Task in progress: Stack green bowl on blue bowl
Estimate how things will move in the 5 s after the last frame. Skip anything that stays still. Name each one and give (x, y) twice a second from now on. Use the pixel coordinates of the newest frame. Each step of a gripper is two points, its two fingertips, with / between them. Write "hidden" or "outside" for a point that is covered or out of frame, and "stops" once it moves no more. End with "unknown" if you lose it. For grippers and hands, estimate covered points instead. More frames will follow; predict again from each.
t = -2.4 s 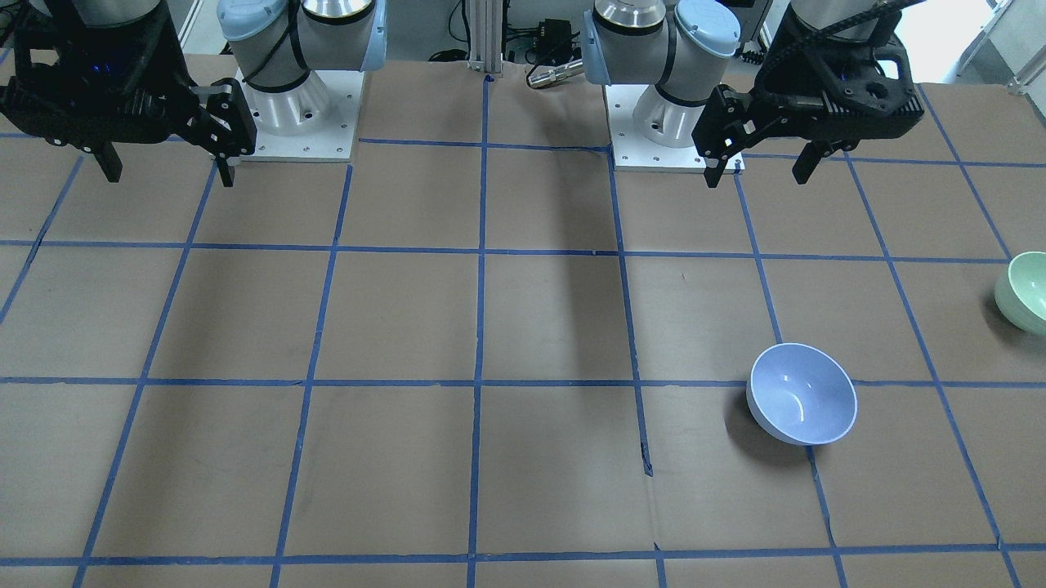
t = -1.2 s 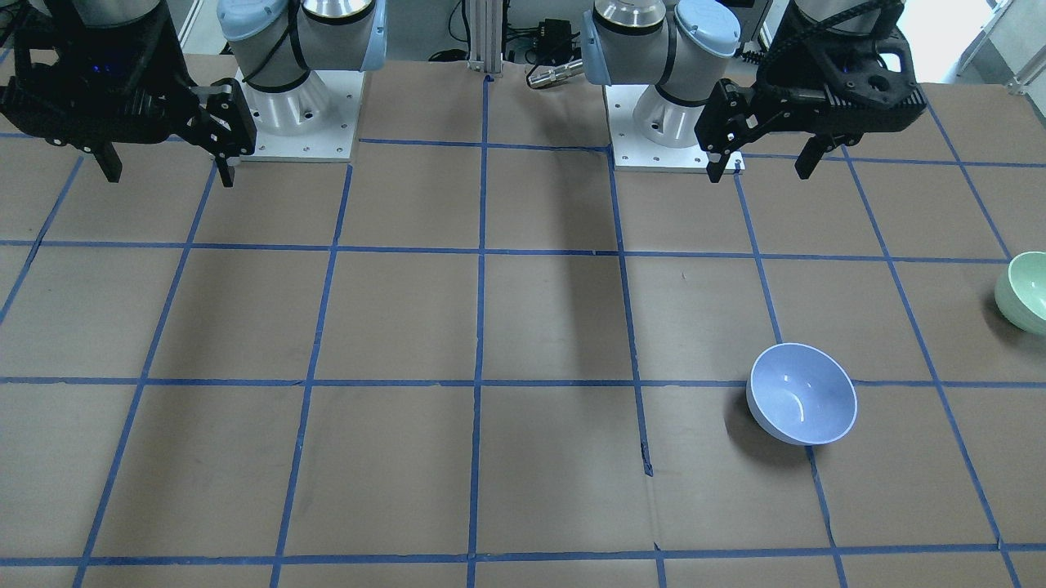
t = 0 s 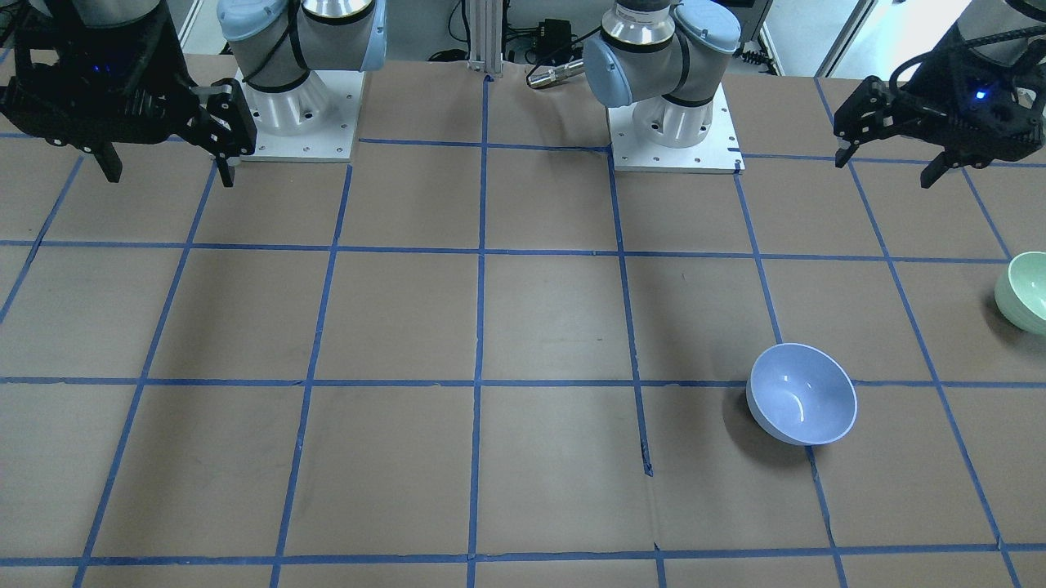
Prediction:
robot's left gripper: (920, 182)/(842, 163) (982, 173)/(913, 144) (1028, 171)/(968, 134) (1030, 181)/(978, 143) (1044, 194)/(1000, 156) outside/(1022, 169) outside/(1025, 188) outside/(1023, 199) (1043, 248)/(1012, 208) (1044, 259)/(1013, 219) (1044, 267)/(1013, 227)

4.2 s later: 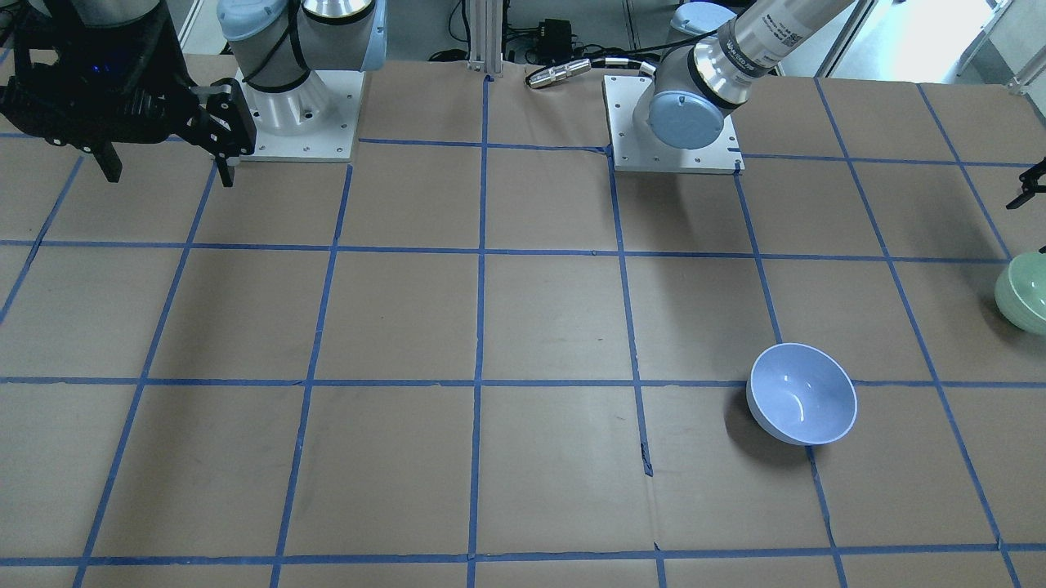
robot's left gripper: (1041, 251)/(1011, 211) outside/(1016, 222) (1041, 270)/(1011, 230) (1035, 278)/(1006, 237) (1032, 279)/(1005, 242) (1028, 278)/(1006, 247) (1020, 270)/(1012, 259) (1020, 265)/(1019, 263) (1021, 265)/(1020, 263) (1023, 266)/(1022, 265) (1036, 261)/(1035, 259)

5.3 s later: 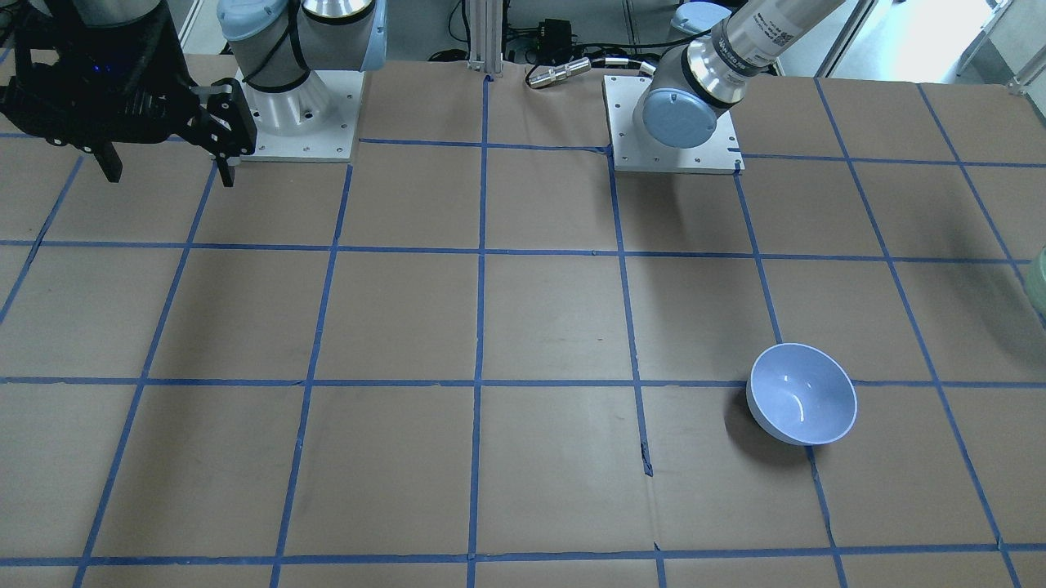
green bowl: (1044, 286) (1044, 315) (1042, 344) (969, 361) (896, 378) (852, 386) (830, 386) (809, 387) stops
robot's left gripper: outside outside (1041, 304)/(1039, 301) (932, 332)/(931, 329) (856, 339)/(856, 336) (819, 331)/(819, 329) (803, 331)/(803, 328) (801, 337)/(798, 326) (816, 353)/(799, 307) (854, 327)/(821, 269) (834, 263)/(783, 205)

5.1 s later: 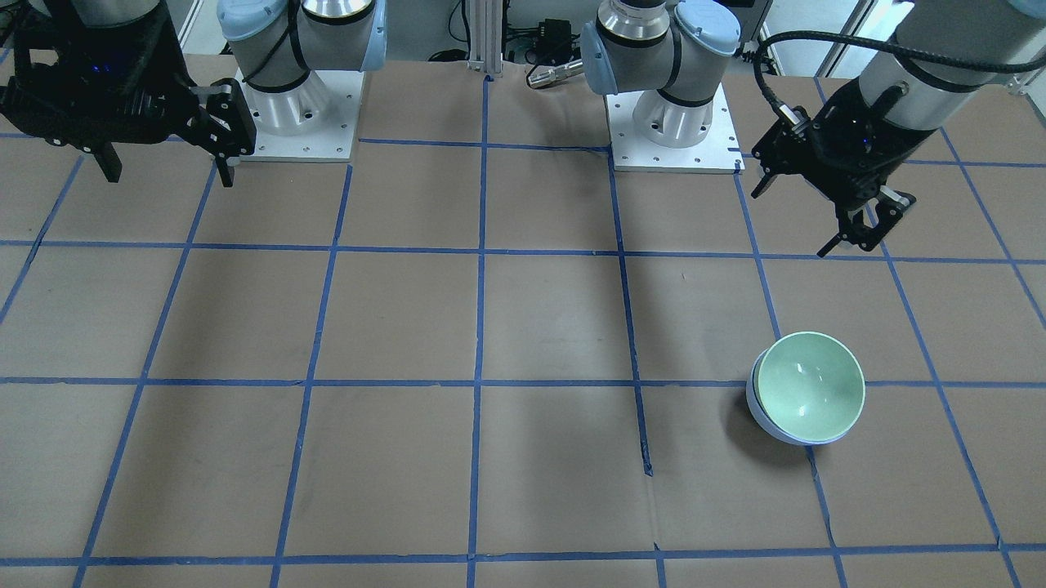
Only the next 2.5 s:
robot's left gripper: (821, 252)/(763, 198) (815, 224)/(736, 194) (799, 202)/(716, 194) (783, 192)/(701, 188) (771, 188)/(689, 181) (773, 187)/(691, 181)

